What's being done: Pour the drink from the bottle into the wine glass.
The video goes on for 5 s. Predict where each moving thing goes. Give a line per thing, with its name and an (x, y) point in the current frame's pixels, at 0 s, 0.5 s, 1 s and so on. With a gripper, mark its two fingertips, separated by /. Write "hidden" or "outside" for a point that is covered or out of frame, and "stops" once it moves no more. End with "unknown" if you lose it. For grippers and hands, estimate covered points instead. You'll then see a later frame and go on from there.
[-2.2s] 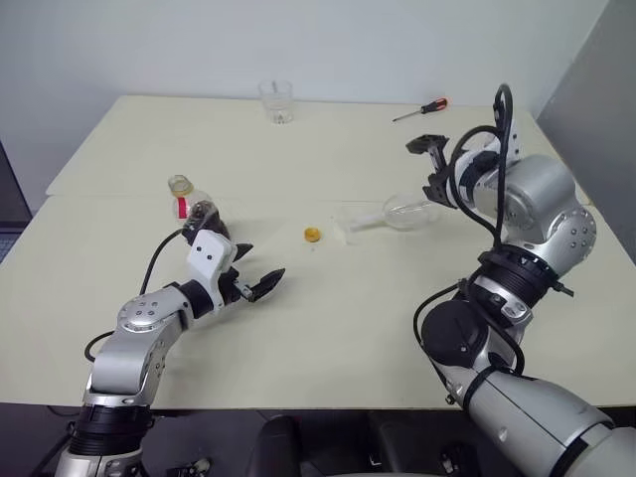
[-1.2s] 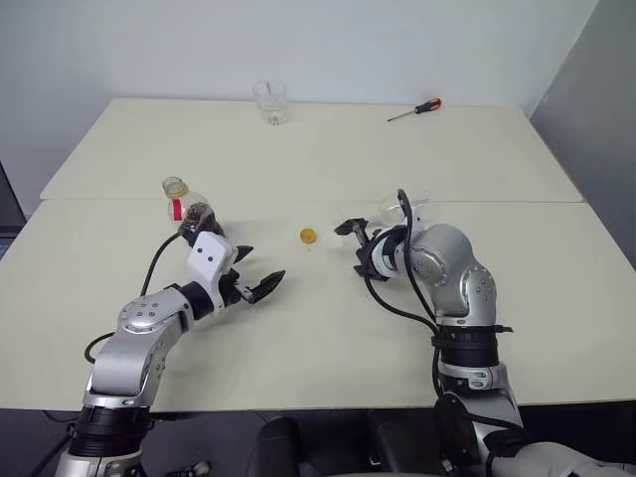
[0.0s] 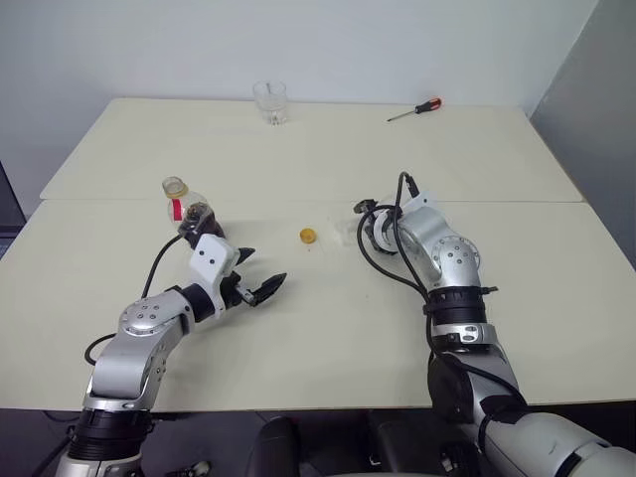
clear wine glass: (392, 216) (395, 199) (396, 141) (348, 143) (349, 168) (350, 190) (350, 195) (352, 195) (353, 195) (360, 194) (360, 194)
plastic drink bottle with red label: (195, 215) (195, 215) (195, 214) (198, 214) (198, 214) (198, 214) (199, 216) (199, 216) (200, 215) (207, 214) (208, 214)
left gripper: (255, 249)/(287, 273) (256, 250)/(288, 274) (255, 249)/(288, 272) (251, 231)/(286, 253) (246, 218)/(283, 240) (242, 208)/(281, 229) (246, 207)/(283, 229) (246, 211)/(283, 232) (234, 232)/(271, 248) (201, 248)/(244, 256) (184, 238)/(228, 245)
right gripper: (354, 209)/(370, 241) (368, 204)/(373, 216) (379, 169)/(388, 174) (341, 178)/(352, 176) (341, 196)/(352, 194) (341, 212)/(353, 210) (338, 221)/(354, 215) (331, 236)/(362, 217) (345, 239)/(376, 217) (373, 249)/(397, 214) (349, 247)/(366, 199)

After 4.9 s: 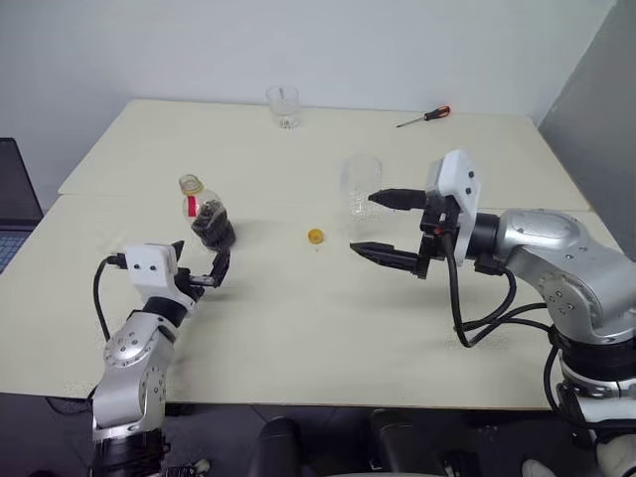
plastic drink bottle with red label: (208, 214) (208, 214) (208, 213) (209, 213) (212, 213) (227, 168) (269, 125) (307, 122) (323, 127) (318, 134) (317, 133)
left gripper: (184, 241)/(228, 247) (184, 227)/(229, 234) (189, 221)/(233, 228) (194, 216)/(238, 223) (199, 213)/(233, 219) (214, 166)/(243, 178) (257, 118)/(280, 139) (299, 109)/(311, 135) (318, 112)/(324, 141) (316, 118)/(317, 147) (318, 119)/(314, 147)
right gripper: (350, 245)/(368, 198) (344, 251)/(362, 204) (345, 250)/(364, 203) (347, 249)/(366, 203) (351, 245)/(372, 200) (388, 235)/(413, 193) (412, 222)/(443, 184) (412, 218)/(450, 184) (407, 221)/(446, 188) stops

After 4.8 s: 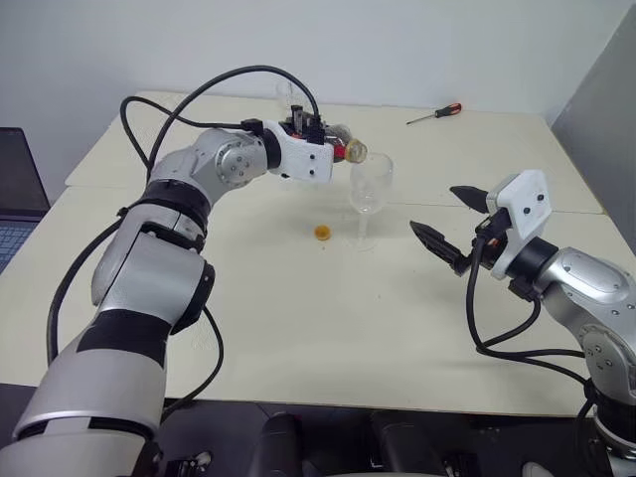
plastic drink bottle with red label: (317, 136) (317, 129) (315, 126) (315, 127) (316, 129) (319, 122) (323, 116) (326, 111) (331, 108) (339, 108) (262, 121)
left gripper: (317, 121)/(315, 150) (318, 115)/(313, 143) (318, 112)/(311, 140) (318, 113)/(311, 141) (320, 114)/(313, 142) (323, 108)/(314, 136) (327, 102)/(317, 130) (330, 97)/(320, 125) (333, 94)/(325, 122) (335, 93)/(337, 122) (249, 122)/(275, 130)
right gripper: (409, 221)/(449, 188) (409, 223)/(448, 190) (408, 224)/(447, 191) (406, 226)/(444, 193) (405, 229)/(443, 197) (406, 230)/(445, 197) (407, 229)/(446, 197) (408, 230)/(447, 198) (406, 232)/(444, 200) (401, 235)/(439, 203) (407, 205)/(449, 173)

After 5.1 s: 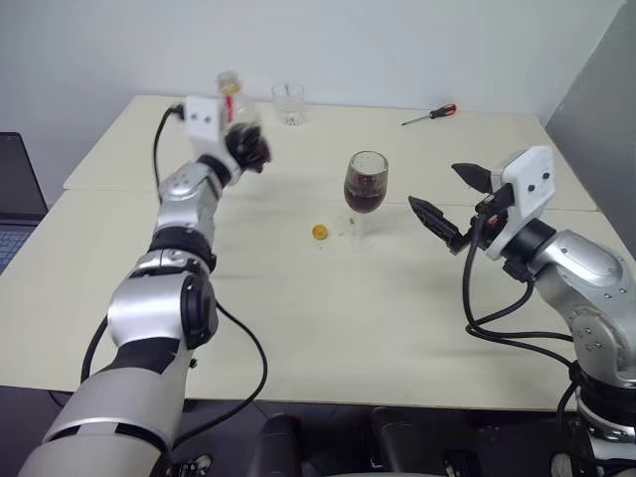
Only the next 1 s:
plastic drink bottle with red label: (242, 124) (211, 190) (210, 193)
left gripper: (228, 129)/(259, 132) (196, 193)/(226, 193) (199, 198)/(240, 204)
right gripper: (408, 197)/(451, 165) (360, 222)/(390, 175) (357, 222)/(387, 175)

